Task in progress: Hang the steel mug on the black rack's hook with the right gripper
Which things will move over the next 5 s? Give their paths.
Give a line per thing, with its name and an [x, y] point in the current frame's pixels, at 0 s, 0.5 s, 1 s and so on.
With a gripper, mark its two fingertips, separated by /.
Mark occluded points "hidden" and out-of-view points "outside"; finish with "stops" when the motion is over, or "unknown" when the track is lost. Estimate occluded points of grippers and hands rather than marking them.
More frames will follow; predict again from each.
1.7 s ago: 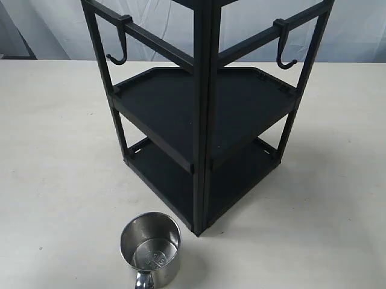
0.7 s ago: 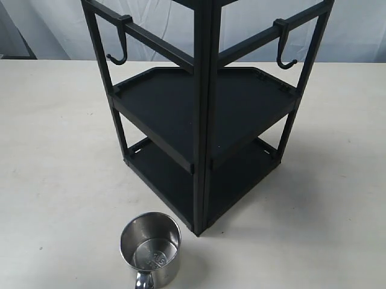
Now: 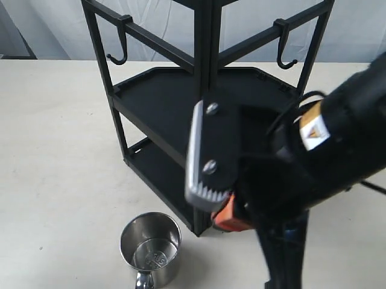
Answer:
steel mug: [151, 250] [151, 250] [151, 250] [151, 250] [152, 250] [131, 252] [104, 255] [53, 185] [70, 115] [150, 94] [240, 85]
robot's right gripper: [219, 226]/[219, 222] [175, 259]/[167, 217] outside/[155, 249] outside/[154, 255] [166, 279]/[161, 266] [160, 272]/[159, 269] [99, 274]/[100, 270] [41, 170]/[44, 170] [71, 88]/[74, 90] [19, 87]/[23, 87] outside

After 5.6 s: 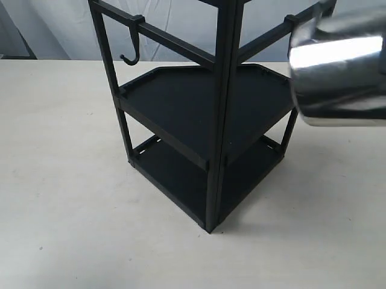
steel mug: [349, 73] [356, 82] [337, 69] [326, 80] [318, 90] [313, 97] [305, 104] [299, 109] [297, 112] stops
robot's right gripper: [373, 45]/[374, 46] [353, 81]/[357, 80] [328, 63]/[332, 62] [307, 80]/[310, 79] [304, 90]/[307, 89] [300, 99]/[302, 98] [292, 106]/[295, 105] [269, 124]/[289, 118] [272, 135]/[293, 130] [266, 138]/[299, 129] [271, 135]/[305, 129]

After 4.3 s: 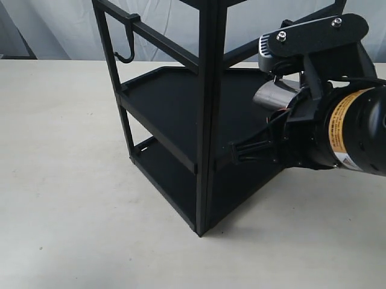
robot's right gripper: [269, 137]/[297, 129] [267, 132]/[301, 124] [276, 135]/[311, 129] [330, 111]/[332, 111] [354, 102]/[354, 102] [354, 102]/[354, 102] outside outside outside outside outside

